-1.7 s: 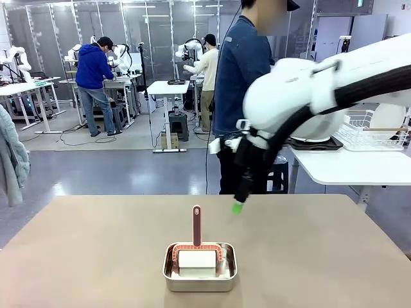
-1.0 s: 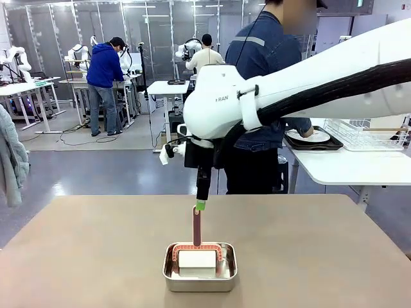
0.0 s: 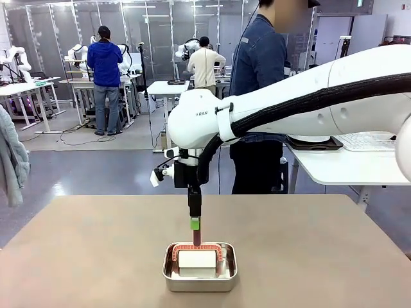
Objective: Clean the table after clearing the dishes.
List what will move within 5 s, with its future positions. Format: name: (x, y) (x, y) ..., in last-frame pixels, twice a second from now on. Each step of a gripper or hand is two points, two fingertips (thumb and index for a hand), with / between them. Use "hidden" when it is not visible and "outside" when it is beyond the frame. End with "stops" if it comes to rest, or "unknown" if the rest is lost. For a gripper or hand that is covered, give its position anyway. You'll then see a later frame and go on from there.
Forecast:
pink lint roller: (197, 248) (197, 248) (197, 248) (197, 248) (200, 243) (217, 214) (260, 217) (268, 223) (266, 227) (263, 231) (260, 232)
hand on the left: outside outside outside outside outside (333, 101)/(336, 101) outside outside outside (301, 105)/(304, 110) (302, 103)/(305, 108)
robot's right gripper: (195, 214)/(195, 228) (197, 216)/(197, 230) (199, 226)/(199, 231) (198, 230)/(198, 230) (198, 228)/(198, 231) (212, 197)/(211, 200) (276, 196)/(271, 196) (278, 205)/(273, 203) (282, 209)/(277, 206) (279, 221)/(274, 217) (273, 223)/(269, 218)

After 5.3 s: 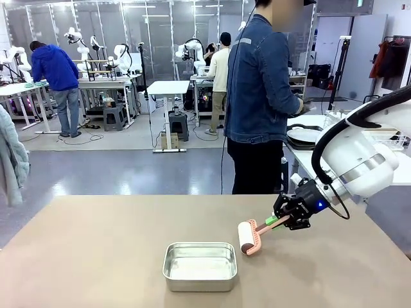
pink lint roller: (258, 233) (292, 233) (323, 233) (347, 230) (364, 221) (380, 213) (381, 212) (381, 211) (370, 207) (313, 191) (257, 188)
hand on the left: (302, 101)/(305, 106) (301, 101)/(304, 105) (300, 99)/(303, 104) (306, 100)/(309, 104) (322, 105)/(325, 108) (338, 111)/(342, 112) (322, 127)/(327, 129) (309, 137)/(313, 140) (302, 124)/(302, 130) outside outside
robot's right gripper: (273, 227)/(269, 223) (297, 228)/(293, 224) (341, 224)/(335, 221) (362, 221)/(356, 218) (378, 218)/(370, 216) (391, 197)/(383, 196) (392, 195)/(385, 194) (392, 195)/(384, 194) (392, 195)/(384, 194) (348, 173)/(341, 174) (259, 175)/(256, 179)

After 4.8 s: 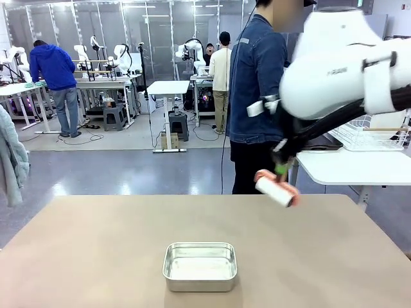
pink lint roller: (278, 182) (225, 198) (204, 214) (204, 224) (202, 235) (201, 242) (202, 246) stops
robot's right gripper: (290, 165)/(285, 169) (225, 181)/(224, 187) (203, 199)/(203, 206) (207, 200)/(206, 207) (204, 220)/(204, 224) (203, 221)/(202, 226) (204, 230)/(203, 234) (205, 219)/(203, 235) (203, 208)/(200, 227) stops

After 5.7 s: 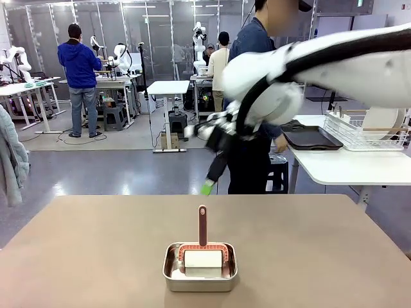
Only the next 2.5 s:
hand on the left: outside (249, 166)/(245, 169) (173, 176)/(170, 179) (171, 174)/(169, 178) (181, 180)/(179, 185) (191, 187)/(189, 192)
hand on the right: (275, 149)/(278, 153) (265, 150)/(265, 154) (236, 169)/(236, 175) (238, 178)/(239, 183) (246, 187)/(248, 192) (253, 192)/(256, 197)
robot's right gripper: (206, 192)/(202, 199) (290, 179)/(293, 163) (401, 207)/(408, 183) outside outside outside

